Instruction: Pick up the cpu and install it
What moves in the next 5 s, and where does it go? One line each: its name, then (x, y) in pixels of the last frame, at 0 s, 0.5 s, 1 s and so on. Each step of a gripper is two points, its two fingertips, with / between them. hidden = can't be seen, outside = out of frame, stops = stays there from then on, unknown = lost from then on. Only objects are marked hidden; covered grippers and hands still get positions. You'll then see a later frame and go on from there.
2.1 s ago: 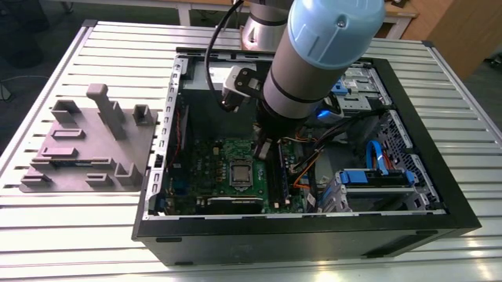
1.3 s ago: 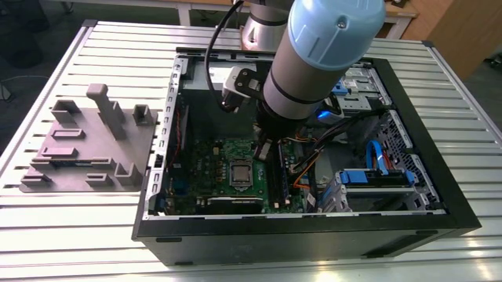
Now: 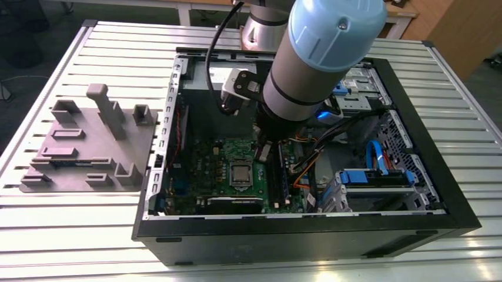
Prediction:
gripper: (264, 150)/(264, 151) (264, 151)/(264, 151) (264, 151)/(264, 151) (263, 151)/(263, 151) (262, 152)/(262, 152) (261, 153)/(261, 153) (261, 155)/(261, 155) (261, 157)/(261, 157) (261, 160)/(261, 160) (260, 163)/(260, 163) (260, 165)/(260, 165)

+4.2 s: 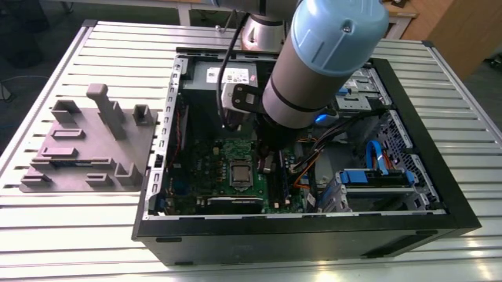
metal CPU socket lever: (253, 154) (253, 156) (253, 157) (253, 158) (253, 159) (253, 160) (253, 162) stops
gripper: (260, 161)/(260, 161) (260, 163)/(260, 164) (260, 165)/(260, 165) (260, 168)/(260, 168) (259, 171)/(259, 171) (259, 173)/(259, 173) (258, 176)/(258, 176) stops

